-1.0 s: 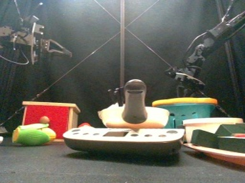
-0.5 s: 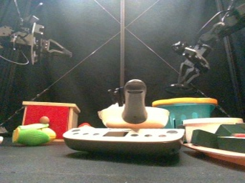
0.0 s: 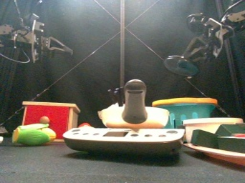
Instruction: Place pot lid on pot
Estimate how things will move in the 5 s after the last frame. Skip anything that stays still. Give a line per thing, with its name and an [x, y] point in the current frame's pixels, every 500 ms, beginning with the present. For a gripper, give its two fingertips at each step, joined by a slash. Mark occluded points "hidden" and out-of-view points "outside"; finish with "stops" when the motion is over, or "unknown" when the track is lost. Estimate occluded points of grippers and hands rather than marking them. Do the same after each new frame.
dark glass pot lid: [181, 66] [208, 85] [209, 99] [214, 101] [211, 104] [214, 111] [214, 115] [211, 116] [210, 116] [212, 114] [212, 115]
right gripper: [183, 57]/[186, 60] [204, 74]/[210, 74] [209, 86]/[216, 87] [212, 89]/[219, 89] [207, 94]/[214, 95] [210, 102]/[216, 103] [209, 106]/[215, 107] [206, 107]/[212, 108] stops

